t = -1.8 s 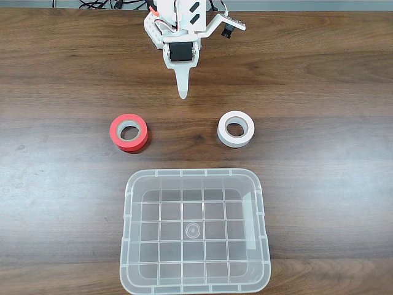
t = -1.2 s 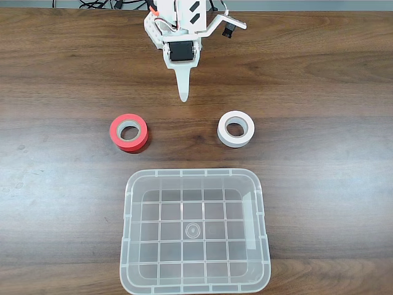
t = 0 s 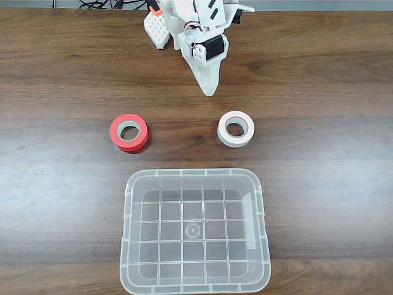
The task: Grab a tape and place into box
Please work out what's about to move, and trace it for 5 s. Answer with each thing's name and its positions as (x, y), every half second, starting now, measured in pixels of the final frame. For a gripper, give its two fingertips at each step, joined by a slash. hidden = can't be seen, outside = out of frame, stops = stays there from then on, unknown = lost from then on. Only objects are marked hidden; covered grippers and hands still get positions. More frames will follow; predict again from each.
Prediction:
white tape roll: (236, 129) (236, 129) (236, 129) (235, 128) (235, 123) (231, 120) (207, 143) (198, 217) (191, 224) (189, 227) (189, 227)
gripper: (209, 97)/(209, 97) (218, 99)/(218, 99) (220, 115)/(230, 124) (222, 117)/(231, 125) (225, 120)/(228, 123) (221, 107)/(224, 110) (194, 134)/(196, 137) (193, 203)/(195, 207) (189, 209)/(194, 221) (190, 210)/(195, 224) (187, 144)/(187, 144)

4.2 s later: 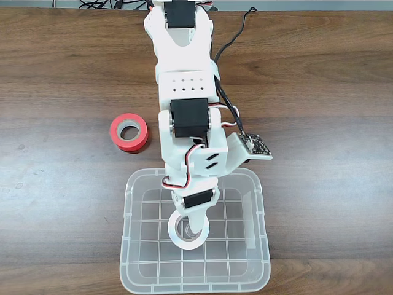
gripper: (189, 210)/(195, 223) (189, 193)/(191, 198) (186, 111)/(186, 111) (184, 45)/(184, 45) (184, 76)/(184, 76) (184, 102)/(184, 102) stops

